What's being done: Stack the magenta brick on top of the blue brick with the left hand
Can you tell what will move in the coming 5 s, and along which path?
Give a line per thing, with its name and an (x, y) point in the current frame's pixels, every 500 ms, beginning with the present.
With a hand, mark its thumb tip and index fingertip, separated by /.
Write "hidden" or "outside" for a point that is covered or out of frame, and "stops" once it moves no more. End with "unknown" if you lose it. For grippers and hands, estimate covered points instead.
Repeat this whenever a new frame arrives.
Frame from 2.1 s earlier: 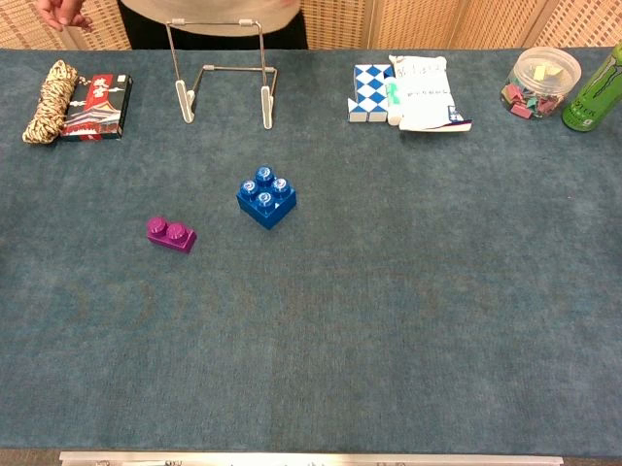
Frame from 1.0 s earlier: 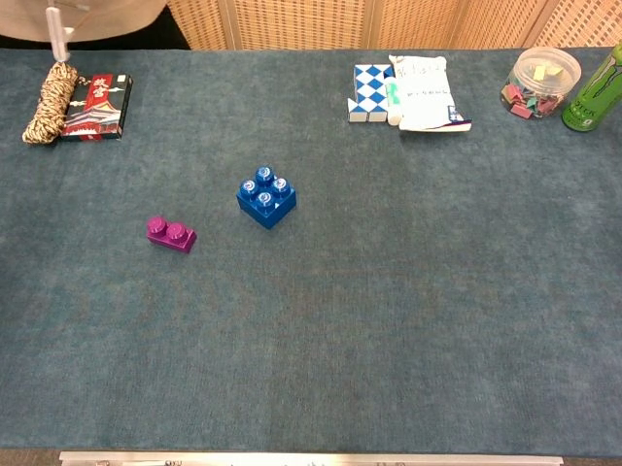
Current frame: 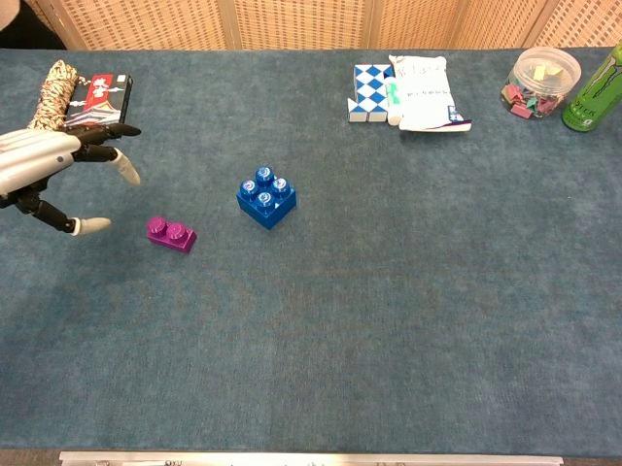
magenta brick: (171, 235) (171, 235) (171, 235) (171, 235) (171, 235) (171, 235) (170, 235) (170, 234) (167, 230) (164, 201) (176, 181)
left robot hand: (109, 222)/(138, 183) (129, 231)/(157, 198) (145, 235)/(172, 204) (149, 238)/(170, 213) (155, 242)/(173, 219) (152, 238)/(167, 219) (150, 240)/(162, 220) (152, 240)/(160, 220) (148, 235)/(157, 216) (143, 208)/(151, 187) (156, 189)/(162, 167)

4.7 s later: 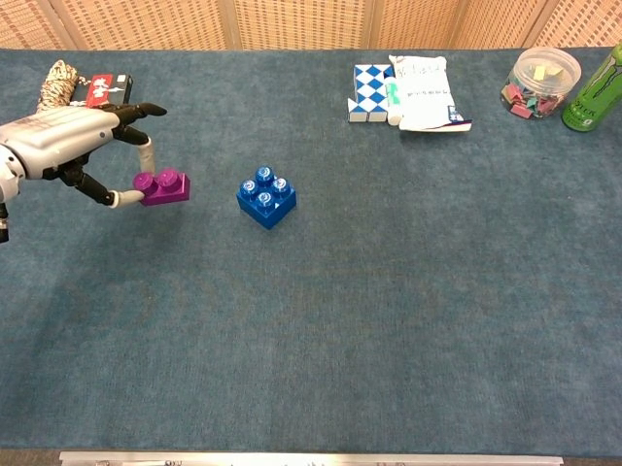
magenta brick: (162, 187) (184, 177) (208, 170) (225, 164) (239, 161) (268, 174) (267, 180) (260, 184) (259, 189) (254, 193) (254, 195)
left robot hand: (142, 195)/(149, 173) (165, 185)/(170, 162) (189, 177)/(193, 155) (209, 172)/(210, 150) (225, 169)/(223, 147) (248, 181)/(254, 158) (244, 185)/(256, 163) (237, 186)/(252, 167) (236, 188)/(252, 170) (231, 190)/(248, 174) (232, 194)/(249, 177)

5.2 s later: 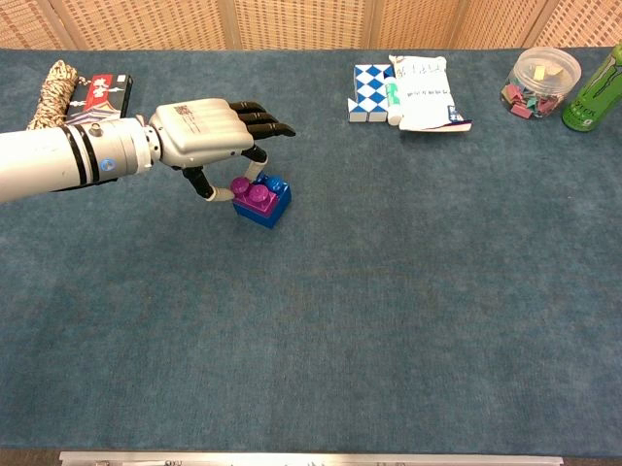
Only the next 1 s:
left robot hand: (232, 195)/(249, 179) (233, 197)/(250, 181) (223, 182)/(272, 150)

